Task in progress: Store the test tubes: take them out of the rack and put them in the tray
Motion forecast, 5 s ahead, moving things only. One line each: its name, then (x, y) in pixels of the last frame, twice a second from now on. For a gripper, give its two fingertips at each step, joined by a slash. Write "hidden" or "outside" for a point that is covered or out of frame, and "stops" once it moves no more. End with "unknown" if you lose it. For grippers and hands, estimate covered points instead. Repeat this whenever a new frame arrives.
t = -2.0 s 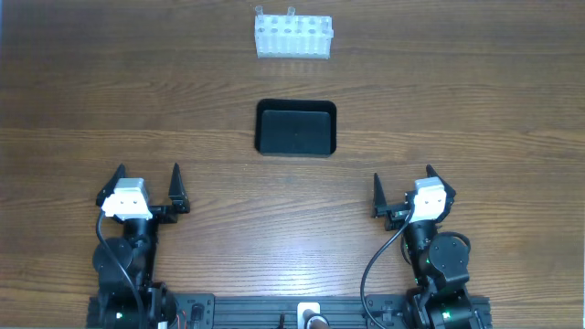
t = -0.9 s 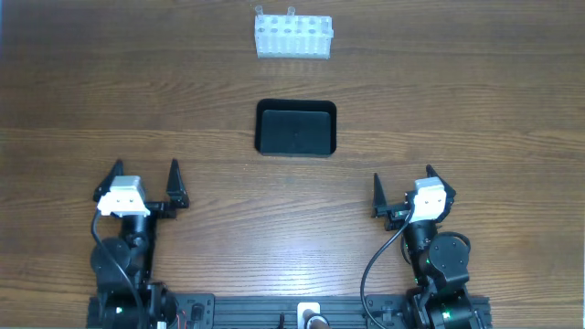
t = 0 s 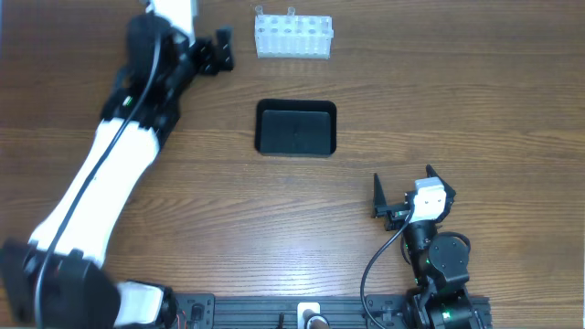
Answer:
clear test tube: (261, 28) (261, 28) (261, 28) (261, 28) (261, 28) (261, 28) (261, 28) hidden (275, 67) (277, 108) (266, 122)
robot's left gripper: (183, 26)/(232, 27) outside outside (245, 7)/(276, 5) (255, 4)/(271, 3) (261, 5)/(266, 4) (262, 6)/(266, 6) outside (276, 44)/(281, 45) (283, 92)/(287, 92) (262, 96)/(265, 95)

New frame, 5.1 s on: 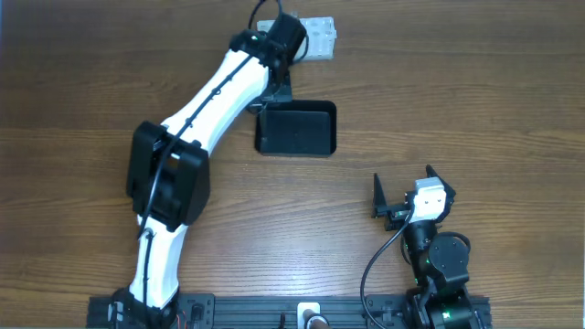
robot's left gripper: (264, 98)/(268, 98) (268, 106)/(273, 105) (265, 95)/(286, 93) outside outside/(290, 3) (271, 5)/(298, 14) (273, 3)/(301, 12) (275, 3)/(301, 12) (281, 2)/(302, 10) (288, 11)/(298, 15) (292, 10)/(298, 12)

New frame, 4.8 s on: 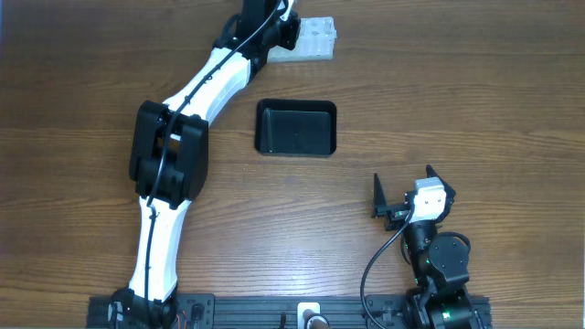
clear test tube: hidden hidden hidden (281, 78) (280, 100) (279, 126) (282, 131) stops
robot's left gripper: (290, 10)/(297, 12) (292, 12)/(296, 13) outside (275, 46)/(280, 46) (278, 96)/(283, 96) (277, 107)/(282, 106) (266, 74)/(292, 72) outside (99, 128)/(156, 126) (129, 163)/(179, 163) (134, 169)/(183, 169)

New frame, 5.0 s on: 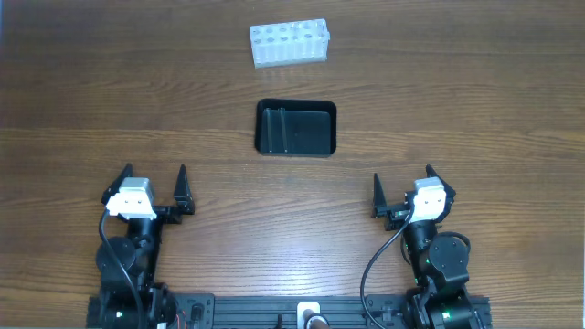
robot's right gripper: (382, 170)/(431, 162) (382, 170)/(431, 162) (387, 165)/(438, 158) (399, 159)/(452, 157) (382, 83)/(437, 78) (280, 38)/(326, 25) (260, 16)/(303, 10) (270, 13)/(311, 10) (276, 14)/(307, 12) (285, 13)/(303, 12) (291, 12)/(305, 11)

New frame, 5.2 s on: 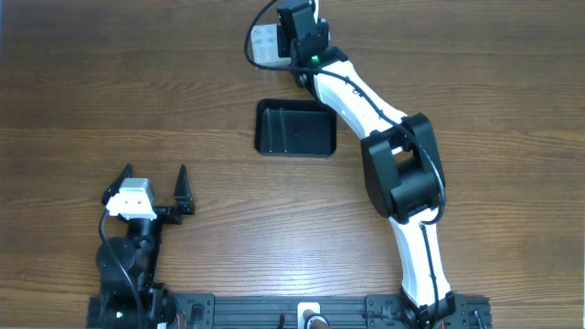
clear test tube: hidden hidden hidden hidden (309, 90) (302, 117) (295, 125) (289, 128) (284, 130) stops
robot's right gripper: (295, 12)/(308, 11) (297, 11)/(303, 11) (298, 10)/(301, 10) outside (310, 47)/(314, 47) (299, 86)/(302, 86) (293, 91)/(306, 91) (313, 5)/(333, 5) (321, 10)/(349, 6) (322, 6)/(350, 3) (321, 11)/(340, 8)

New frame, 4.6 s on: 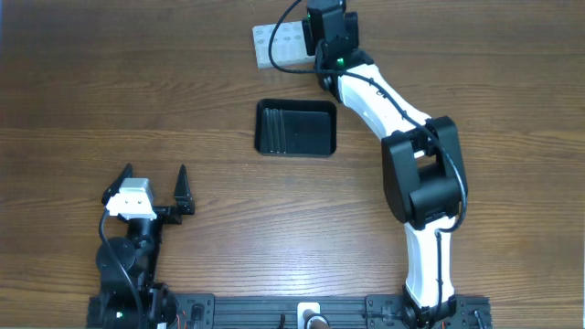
clear test tube: hidden hidden hidden hidden hidden (309, 118) (306, 123) (303, 129) (301, 133) (306, 131) (310, 130)
robot's right gripper: (320, 7)/(348, 3) (322, 10)/(337, 8) (324, 8)/(328, 8) (325, 3)/(328, 3) outside (309, 78)/(312, 78) (304, 100)/(309, 99) (301, 101)/(318, 99) (362, 78)/(417, 67) (412, 142)/(468, 140) (421, 157)/(472, 163)

